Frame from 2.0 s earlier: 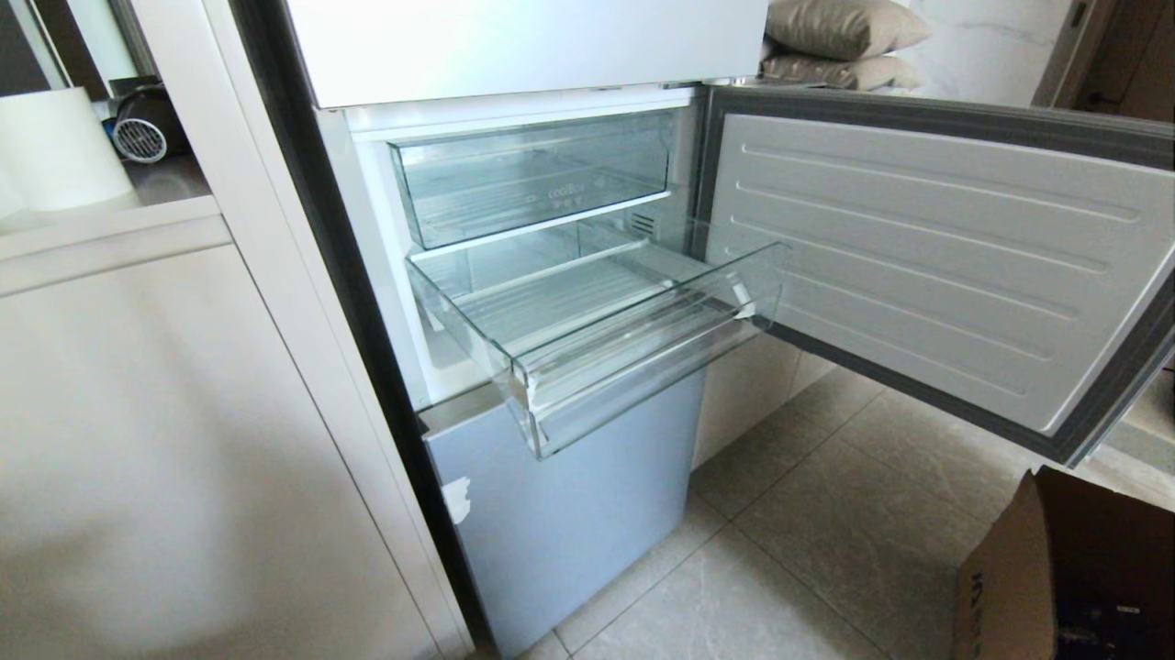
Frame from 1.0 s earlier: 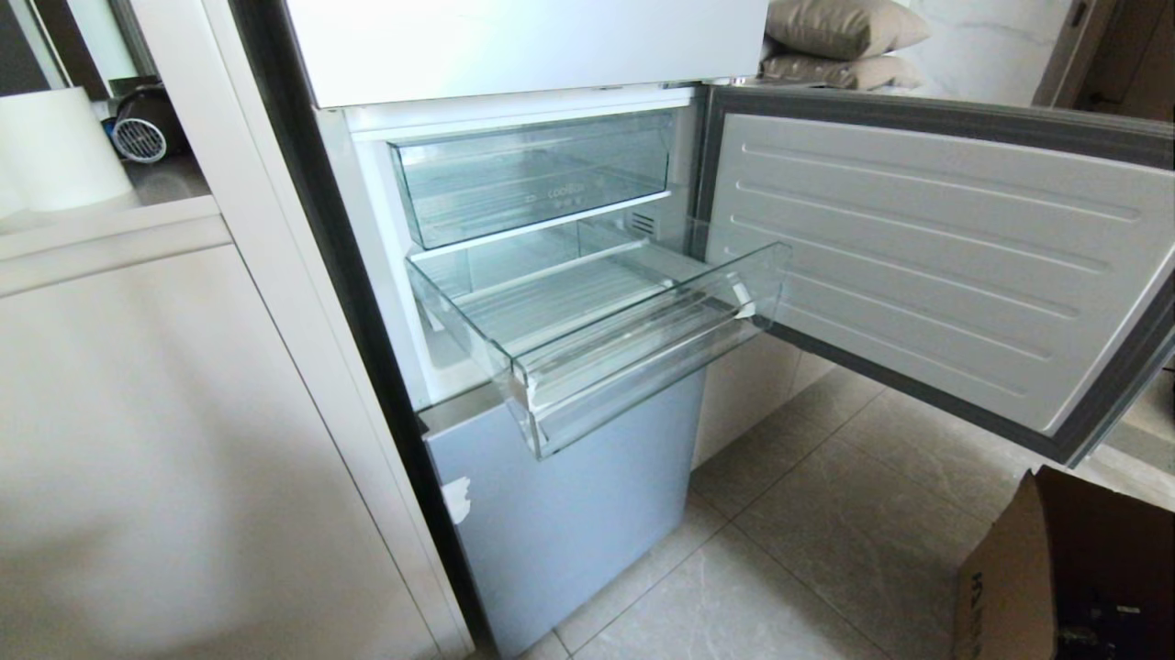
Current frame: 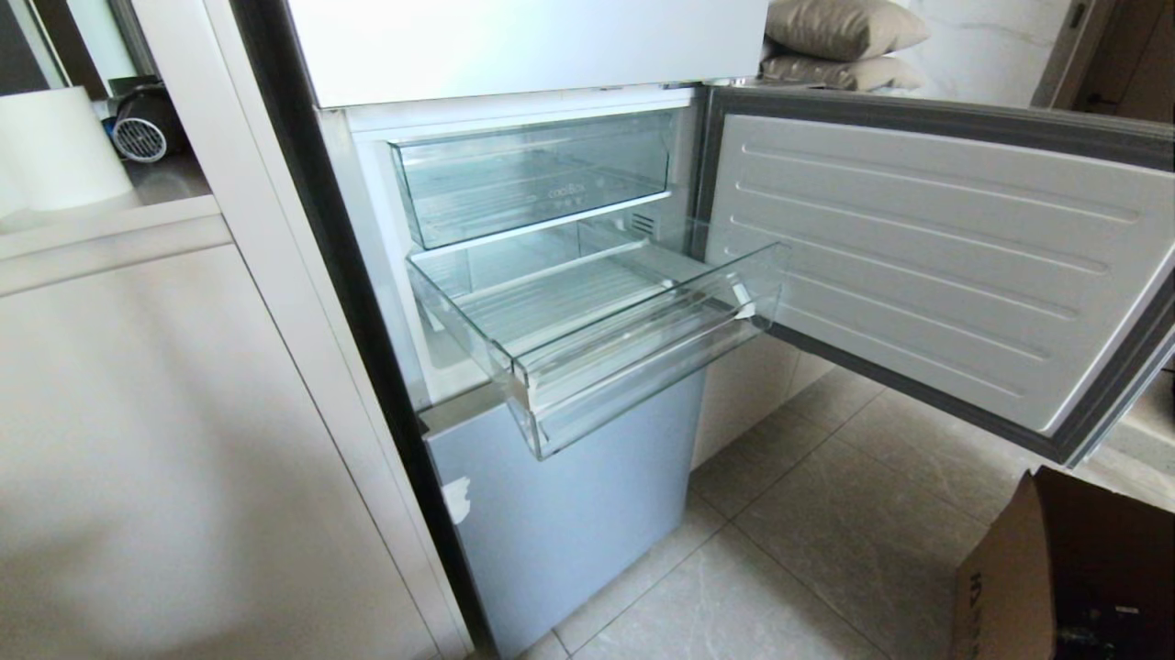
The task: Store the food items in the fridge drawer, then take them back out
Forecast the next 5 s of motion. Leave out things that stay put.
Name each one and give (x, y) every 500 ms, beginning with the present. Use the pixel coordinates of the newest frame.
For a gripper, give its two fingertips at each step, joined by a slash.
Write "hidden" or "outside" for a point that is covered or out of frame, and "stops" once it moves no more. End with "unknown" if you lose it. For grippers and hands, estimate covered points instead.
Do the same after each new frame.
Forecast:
orange tangerine: hidden hidden hidden hidden (1169, 343) (1122, 344) (1042, 346) (962, 348) (945, 343) (928, 336) (865, 324)
clear plastic fridge drawer: (595, 321) (633, 319) (789, 336) (947, 360) (993, 368) (993, 368) (993, 368) (993, 368) (993, 368) (989, 368) (923, 354)
fridge door with gray seal: (933, 262) (974, 273) (1068, 281) (1143, 302) (1160, 312) (1160, 312) (1160, 312) (1160, 312) (1160, 312) (1158, 310) (1131, 293)
robot's right gripper: outside outside outside outside outside (1043, 274)/(1117, 280) (947, 275)/(1007, 279) (920, 280)/(990, 285) (1007, 254)/(1070, 258) outside outside

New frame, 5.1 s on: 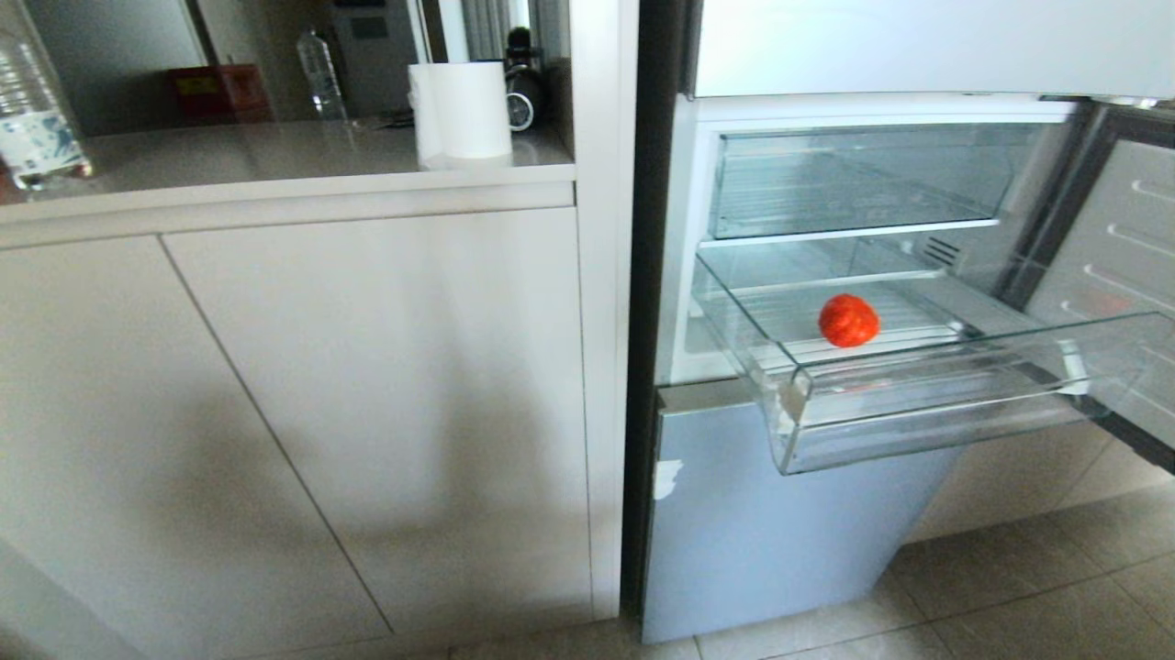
orange tangerine: (848, 321) (684, 306) (598, 300) stops
clear plastic fridge drawer: (905, 350) (715, 327) (618, 321) stops
fridge door with gray seal: (1124, 288) (1026, 280) (959, 270) stops

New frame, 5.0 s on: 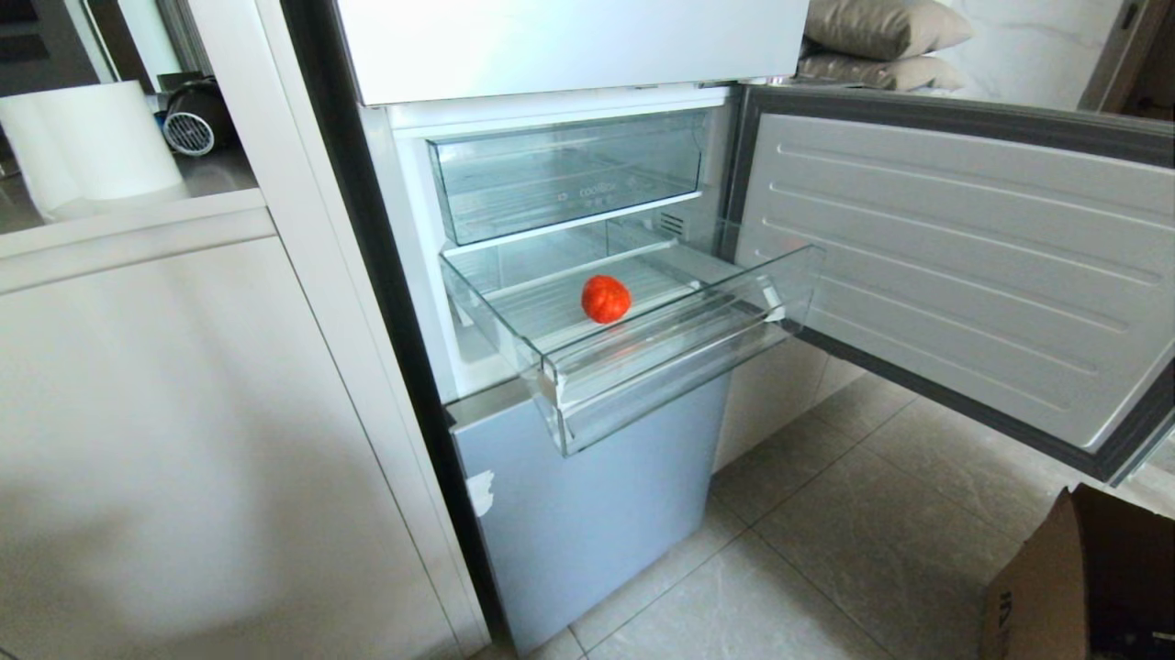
orange tangerine: (606, 299) (606, 299) (606, 299) (613, 300) (725, 313) (836, 326) (933, 337) stops
red apple: hidden hidden hidden hidden hidden hidden hidden hidden (1076, 298) (1038, 291) (1057, 336)
clear plastic fridge drawer: (626, 319) (626, 319) (626, 319) (634, 320) (760, 337) (885, 354) (993, 368) stops
fridge door with gray seal: (966, 271) (966, 271) (966, 271) (970, 273) (1034, 296) (1098, 319) (1153, 339) stops
robot's right gripper: outside outside outside outside outside outside outside (1146, 316)/outside (1023, 271)/(1093, 276) (999, 268)/(1066, 274) (985, 268)/(1068, 277)

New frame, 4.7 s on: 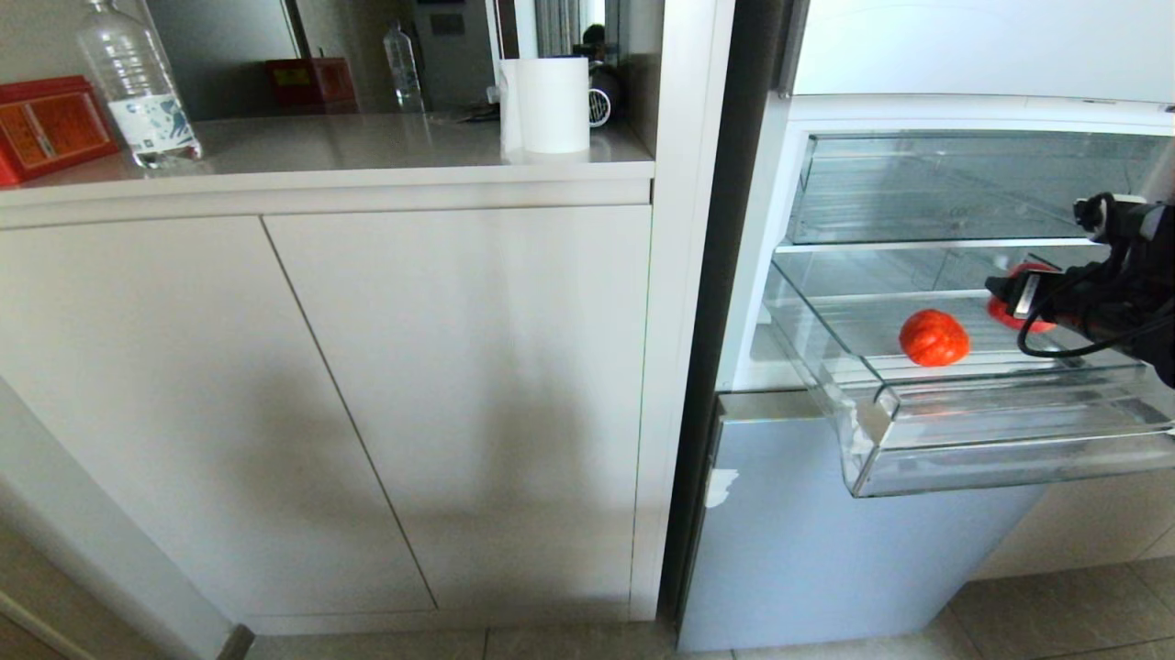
orange tangerine: (933, 337) (924, 337) (923, 337) (923, 337) (923, 337) (899, 318) (851, 280) (835, 268) stops
red apple: (1028, 297) (1081, 369) (1108, 388) (1122, 392) (1105, 386) (1076, 361) (1028, 315) (992, 298) (983, 297) stops
clear plastic fridge drawer: (993, 368) (993, 368) (993, 368) (993, 368) (993, 368) (974, 349) (935, 309) (922, 297) stops
robot's right gripper: (985, 276)/(1060, 283) (1006, 244)/(1097, 253) (1173, 307)/outside outside outside (1056, 404)/(1057, 405) (933, 330)/(934, 330) (884, 340)/(885, 341) (978, 369)/(979, 369) outside outside

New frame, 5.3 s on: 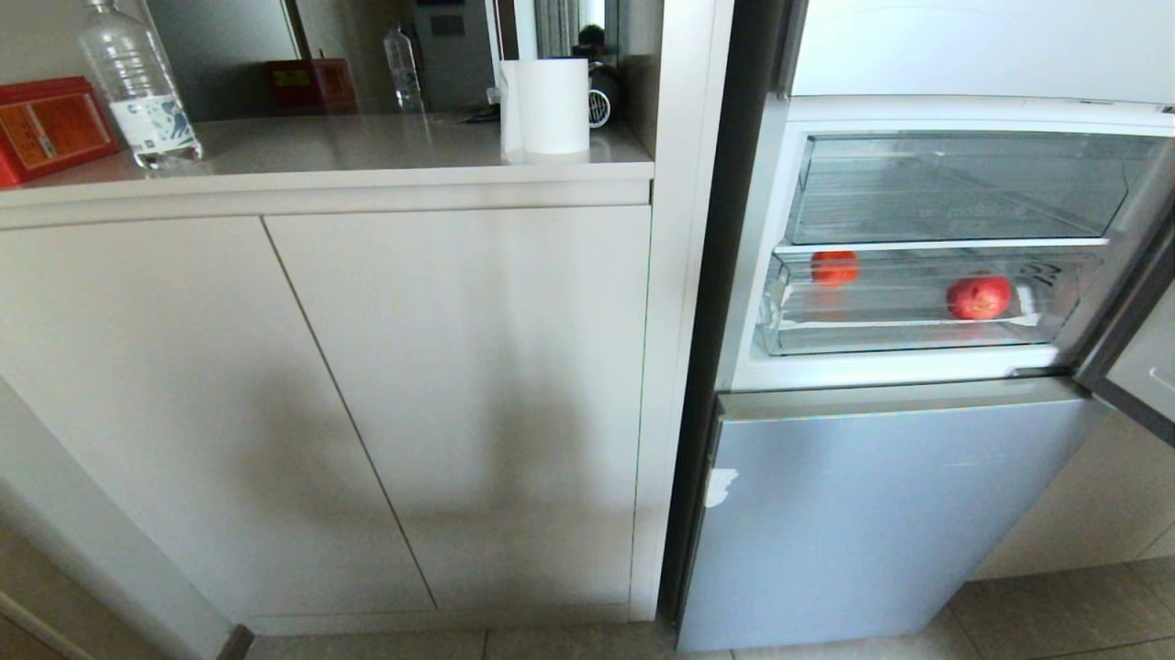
orange tangerine: (835, 268) (808, 264) (676, 259) (546, 255) stops
red apple: (980, 297) (948, 290) (800, 273) (656, 257) stops
clear plastic fridge drawer: (922, 297) (892, 292) (741, 281) (591, 271) stops
fridge door with gray seal: (1153, 339) (1137, 322) (1060, 298) (984, 275) (988, 276) (992, 277) (993, 278) (993, 279) (993, 280) (985, 288) (973, 299)

